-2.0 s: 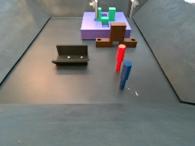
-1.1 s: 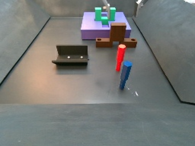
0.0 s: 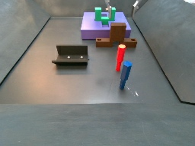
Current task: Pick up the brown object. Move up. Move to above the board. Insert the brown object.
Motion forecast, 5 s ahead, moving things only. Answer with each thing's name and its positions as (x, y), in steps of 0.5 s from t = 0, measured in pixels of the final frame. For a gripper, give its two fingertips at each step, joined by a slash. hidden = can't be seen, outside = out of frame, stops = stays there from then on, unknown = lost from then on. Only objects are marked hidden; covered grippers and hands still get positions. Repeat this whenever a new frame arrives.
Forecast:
brown T-shaped block: (117, 36) (117, 36) (116, 36) (116, 36) (116, 36) (115, 35) (113, 34) (113, 34) (113, 25) hidden hidden
gripper: (110, 17)/(130, 16) (107, 16)/(128, 17) (104, 27)/(124, 28) (104, 31)/(123, 32) (104, 31)/(123, 32) (110, 30)/(118, 31) (108, 29)/(117, 29) (108, 28)/(117, 29) (109, 17)/(118, 18) outside outside

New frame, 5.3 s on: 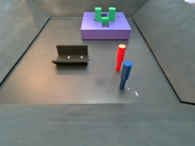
brown T-shaped block: hidden hidden hidden hidden hidden (107, 0) (104, 1) (105, 3) (105, 5) (105, 9) (106, 13)
gripper: outside outside outside outside outside outside outside outside outside outside/(104, 0) (104, 2)/(105, 5)

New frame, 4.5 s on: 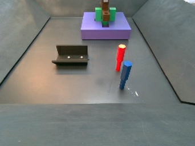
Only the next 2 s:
brown T-shaped block: (105, 9) (106, 13) (105, 15) (105, 16) (105, 17)
gripper: outside/(104, 0) (104, 2)/(105, 5) (104, 4)/(104, 7) (105, 5)/(105, 8) (104, 8)/(104, 11)

